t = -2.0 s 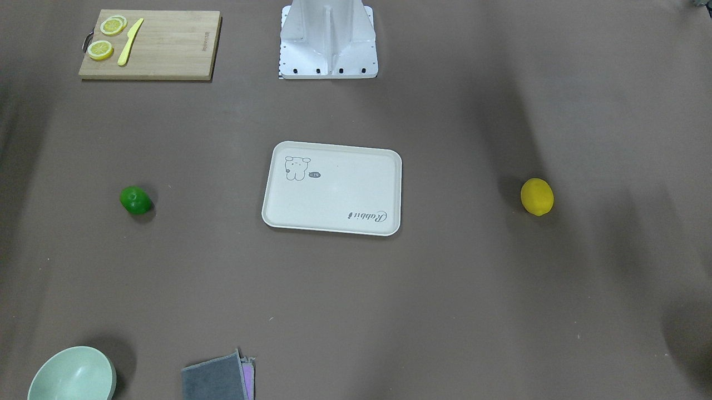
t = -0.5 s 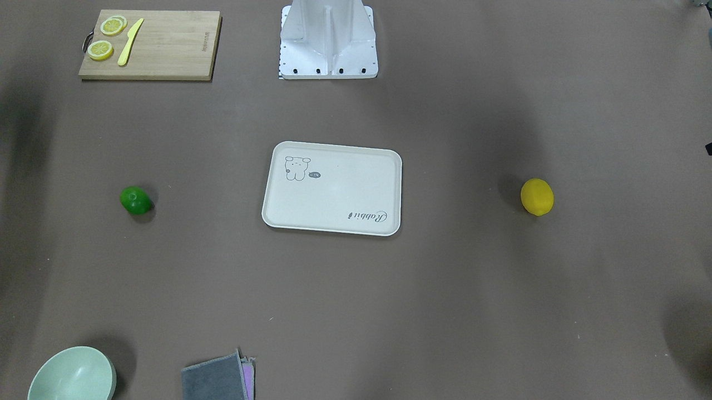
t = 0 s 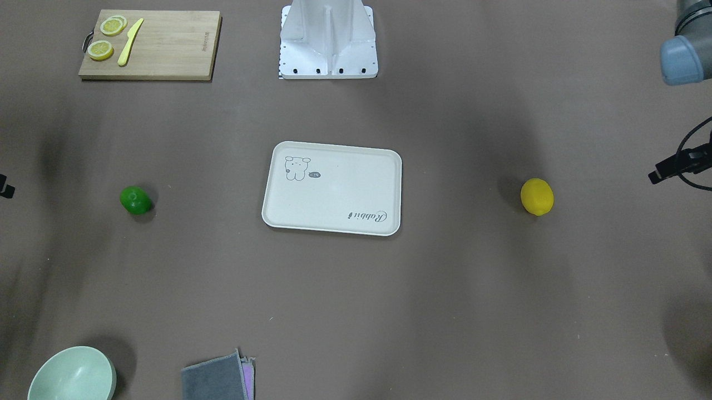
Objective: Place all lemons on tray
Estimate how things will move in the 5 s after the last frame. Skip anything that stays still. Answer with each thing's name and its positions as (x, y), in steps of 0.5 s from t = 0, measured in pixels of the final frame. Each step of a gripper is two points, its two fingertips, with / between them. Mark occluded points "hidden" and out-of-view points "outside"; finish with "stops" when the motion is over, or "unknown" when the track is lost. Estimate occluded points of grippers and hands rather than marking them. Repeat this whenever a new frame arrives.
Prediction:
green lime: (136, 200) (136, 200) (136, 200) (136, 200) (136, 200) (137, 198) (138, 196) (156, 196) (193, 200) (230, 204) (252, 205)
yellow lemon: (537, 197) (537, 197) (537, 197) (537, 197) (537, 196) (533, 194) (529, 192) (534, 190) (548, 187) (563, 184) (546, 184)
robot's left gripper: (690, 170)/(652, 179) (596, 188)/(562, 195) (574, 189)/(541, 194) (574, 201)/(541, 204) (558, 203)/(527, 205) (547, 201)/(516, 201) (541, 201)/(513, 200) (536, 201)/(514, 199) (546, 196)/(524, 194) (573, 197)/(547, 195) (578, 201)/(549, 200)
robot's right gripper: outside (66, 202)/(22, 203) (110, 207)/(66, 207) (126, 215)/(82, 216) (140, 212)/(97, 214) (144, 209)/(105, 211) (146, 203)/(119, 204) (146, 201)/(120, 203) (189, 204)/(162, 209) (243, 206)/(217, 215) (289, 202)/(265, 215)

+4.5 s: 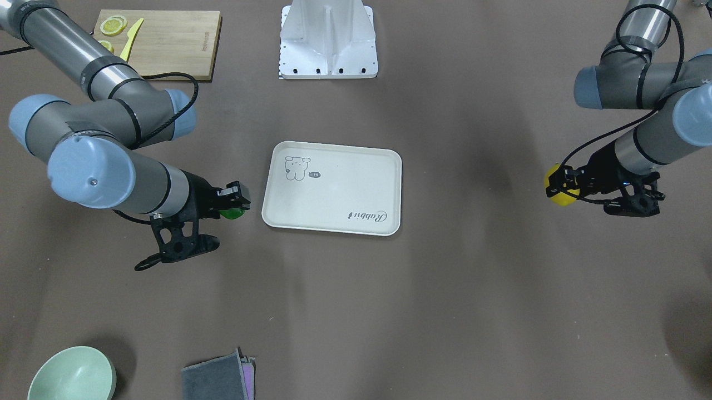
green lime: (230, 204) (252, 205) (274, 205) (290, 205) stops
yellow lemon: (563, 184) (546, 184) (530, 183) (500, 180) (449, 174) hidden hidden hidden hidden (342, 179) (342, 179)
robot's left gripper: (573, 197)/(547, 195) (578, 201)/(549, 200) (556, 200)/(524, 200) (518, 193)/(486, 196) (455, 186)/(423, 190) (391, 190)/(360, 193) (359, 188)/(330, 191) (354, 184)/(327, 186) (353, 182)/(325, 185) (359, 181)/(321, 184) (421, 201)/(380, 204)
robot's right gripper: (243, 206)/(217, 215) (289, 202)/(265, 215) (300, 195)/(277, 209) (290, 197)/(255, 217) (248, 218)/(210, 237) (179, 220)/(141, 238) (108, 188)/(69, 205) (15, 197)/outside outside outside outside

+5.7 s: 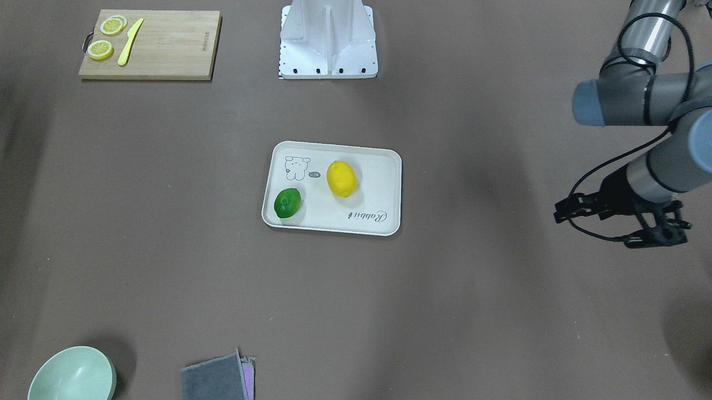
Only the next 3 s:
robot's left gripper: (594, 217)/(554, 220) (661, 183)/(622, 183) (681, 146)/(643, 145) (703, 129)/(665, 127) outside/(695, 117) outside/(707, 112) outside/(710, 112)

